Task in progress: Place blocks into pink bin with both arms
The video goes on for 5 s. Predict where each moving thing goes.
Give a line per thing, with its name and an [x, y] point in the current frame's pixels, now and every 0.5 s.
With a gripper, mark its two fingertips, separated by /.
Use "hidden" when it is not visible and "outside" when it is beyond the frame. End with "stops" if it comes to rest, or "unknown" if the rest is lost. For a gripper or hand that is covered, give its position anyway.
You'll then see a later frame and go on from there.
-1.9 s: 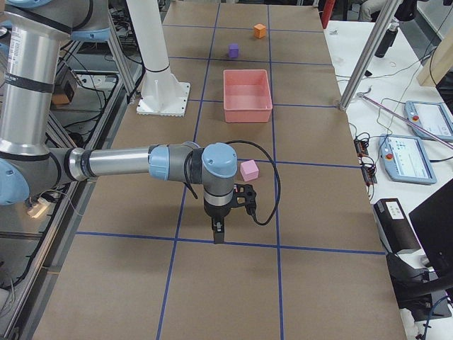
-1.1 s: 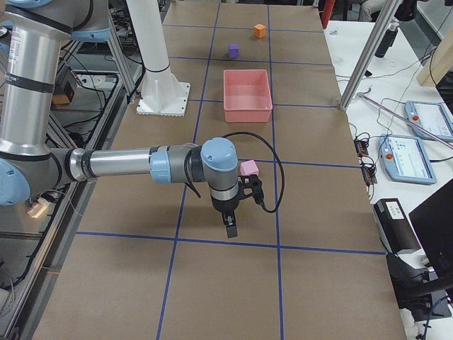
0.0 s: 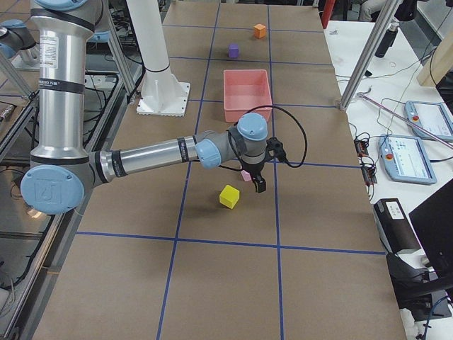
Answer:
orange block: [260, 31] [260, 31] [260, 31] [260, 31] [260, 31] [260, 31] [259, 38] [258, 47] [255, 57] [245, 74] [241, 82]
robot's left gripper: outside/[254, 4] [262, 11]/[255, 15] [262, 19]/[254, 23] [261, 24]/[253, 27] [261, 27]/[253, 31] [259, 30]/[254, 33] [263, 28]/[258, 31] [262, 33]/[259, 35] [252, 58]/[251, 61] [241, 72]/[241, 77] [245, 49]/[241, 56]
robot's right gripper: [248, 171]/[258, 190] [250, 162]/[260, 180] [250, 162]/[260, 180] [250, 162]/[260, 180] [250, 163]/[259, 181] [249, 163]/[258, 181] [249, 164]/[258, 182] [249, 164]/[258, 182] [250, 164]/[258, 182] [249, 162]/[256, 180] [248, 160]/[255, 176]

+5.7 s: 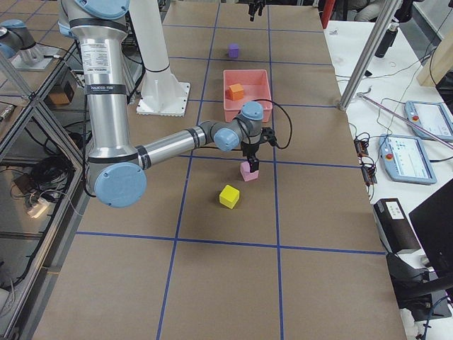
pink block: [249, 171] [250, 171] [251, 171] [252, 164] [254, 141] [251, 126] [248, 112] [246, 104] stops
robot's left gripper: [258, 17]/[250, 22] [258, 16]/[251, 21] [258, 16]/[251, 21] [258, 16]/[250, 21] [258, 16]/[250, 21] [257, 16]/[251, 22] [254, 23]/[250, 29] [246, 33]/[241, 40] [237, 37]/[237, 44] [234, 42]/[234, 49] [230, 47]/[230, 55]
robot's right gripper: [245, 157]/[252, 171] [243, 161]/[250, 175] [244, 168]/[250, 182] [248, 166]/[253, 177] [251, 141]/[255, 151] [250, 99]/[250, 109] [246, 84]/[245, 94] [246, 83]/[245, 95] [258, 83]/[257, 96] [266, 90]/[268, 103] [266, 97]/[269, 110]

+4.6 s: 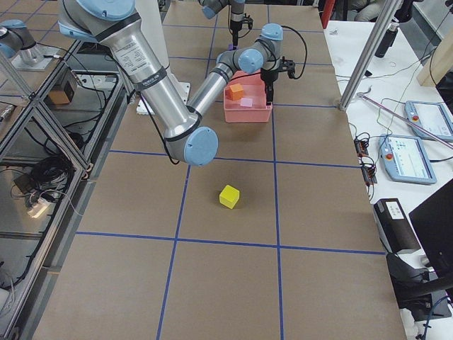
purple block: [234, 50] [234, 50] [235, 50] [243, 56] [252, 63] [251, 80] [248, 89] stops
yellow block: [229, 197] [229, 197] [229, 197] [229, 197] [229, 197] [229, 197] [229, 197] [229, 197] [229, 197] [230, 194] [231, 186]
robot's left gripper: [233, 43]/[233, 51] [230, 48]/[229, 55] [230, 49]/[230, 54] [236, 49]/[236, 54] [247, 61]/[247, 66] [251, 62]/[251, 69] [245, 49]/[242, 56] stops
robot's right gripper: [266, 92]/[268, 105] [266, 98]/[269, 111] [268, 104]/[272, 117] [262, 125]/[269, 139] [256, 145]/[263, 160] [247, 159]/[254, 175] [234, 178]/[242, 195] [228, 180]/[239, 195] [223, 185]/[238, 197] [222, 192]/[237, 203] [222, 192]/[236, 203]

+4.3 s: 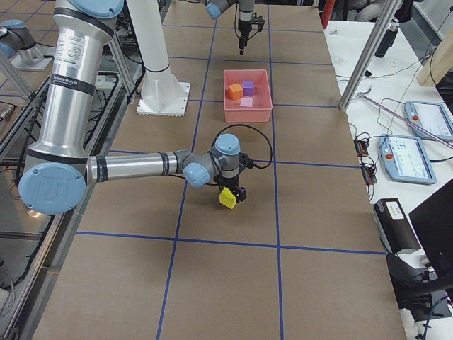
yellow block: [229, 197] [231, 188] [232, 180] [235, 163] [241, 127] [247, 91] [237, 91] hidden hidden hidden hidden
robot's left gripper: [243, 48]/[240, 55] [243, 48]/[240, 55] [243, 48]/[240, 55] [243, 48]/[240, 55] [243, 48]/[240, 56] [243, 49]/[240, 56] [243, 49]/[240, 57] [244, 49]/[241, 56] [249, 41]/[245, 49] [256, 17]/[251, 24] outside/[252, 1]
robot's right gripper: [222, 190]/[238, 201] [220, 192]/[236, 204] [225, 189]/[235, 197] [236, 156]/[242, 167] [250, 107]/[250, 119] [250, 79]/[248, 91] [249, 68]/[246, 83] [249, 70]/[246, 85] [258, 87]/[257, 100] [267, 117]/[272, 131] [265, 157]/[274, 174]

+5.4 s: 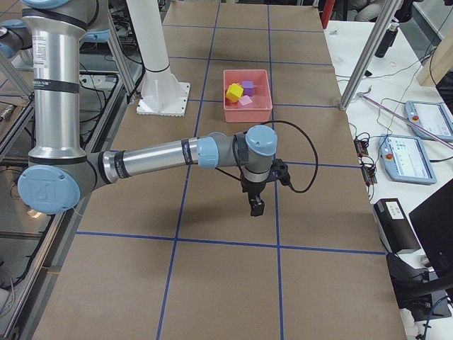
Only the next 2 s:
robot's right gripper: [246, 192]/[254, 213] [235, 205]/[240, 228] stops

